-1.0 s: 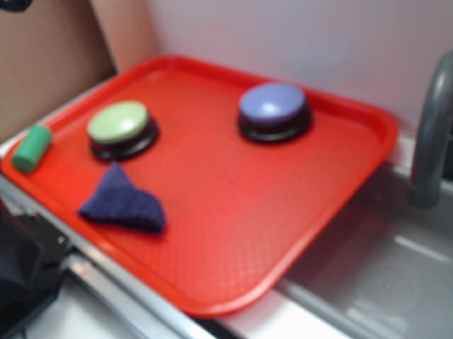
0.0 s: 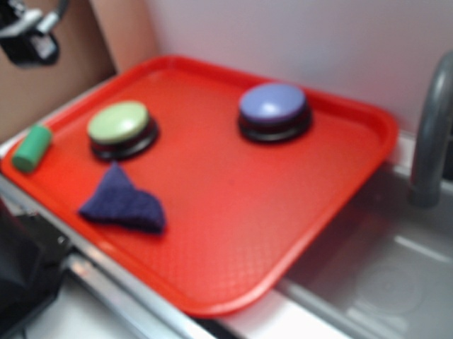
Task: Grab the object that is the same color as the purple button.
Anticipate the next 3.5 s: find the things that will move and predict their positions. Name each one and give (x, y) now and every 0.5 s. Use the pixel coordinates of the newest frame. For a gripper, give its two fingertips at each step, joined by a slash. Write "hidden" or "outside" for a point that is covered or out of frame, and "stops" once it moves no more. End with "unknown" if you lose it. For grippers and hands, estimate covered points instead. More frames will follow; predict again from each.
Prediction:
dark purple cloth: (123, 205) (123, 205) (123, 205) (123, 205) (123, 206) (123, 207) (113, 195) (93, 171)
black robot gripper: (0, 81)/(41, 64) (32, 135)/(100, 120) (62, 175)/(129, 162) (79, 195)/(141, 182) (85, 198)/(136, 187) (88, 197)/(126, 188) (83, 180)/(113, 174) (70, 148)/(98, 145)

